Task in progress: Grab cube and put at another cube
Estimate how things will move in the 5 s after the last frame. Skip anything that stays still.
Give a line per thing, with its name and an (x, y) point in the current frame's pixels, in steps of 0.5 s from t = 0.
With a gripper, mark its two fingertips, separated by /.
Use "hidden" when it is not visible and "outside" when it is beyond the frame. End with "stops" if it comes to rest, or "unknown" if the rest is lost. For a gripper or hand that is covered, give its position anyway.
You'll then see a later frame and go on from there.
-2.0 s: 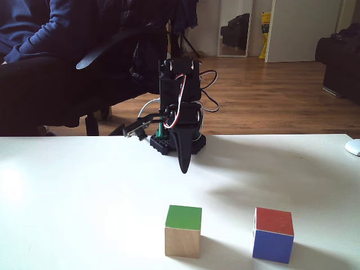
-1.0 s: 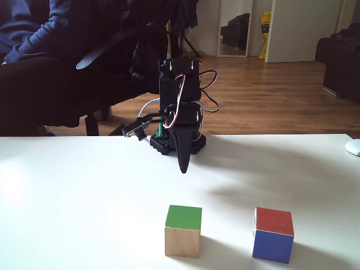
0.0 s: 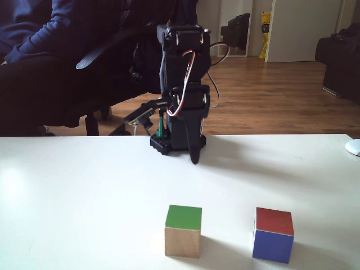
wooden cube with green top: (183, 232) (183, 232) (183, 232) (183, 232) (183, 232) (183, 232) (182, 236) (180, 241) (174, 247) stops
gripper: (197, 165)/(196, 166) (202, 171)/(198, 175) (201, 173)/(193, 181) (195, 189)/(186, 208) (192, 204)/(184, 229) (196, 209)/(186, 238) (196, 217)/(184, 248) (193, 227)/(178, 261) (183, 235)/(160, 269) (182, 237)/(168, 260) (183, 237)/(171, 255)

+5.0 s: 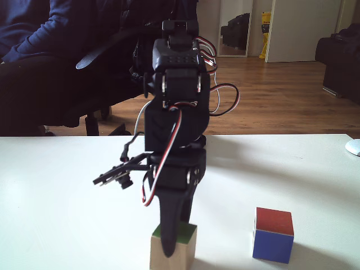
wooden cube with green top: (173, 249) (245, 192) (282, 182) (276, 200) (275, 204) stops
gripper: (183, 237)/(171, 255) (247, 182)/(249, 192) (280, 171)/(289, 180) (274, 187)/(283, 199) (273, 189)/(282, 202) (273, 184)/(290, 208) (235, 129)/(245, 116) (191, 173)/(191, 173) stops

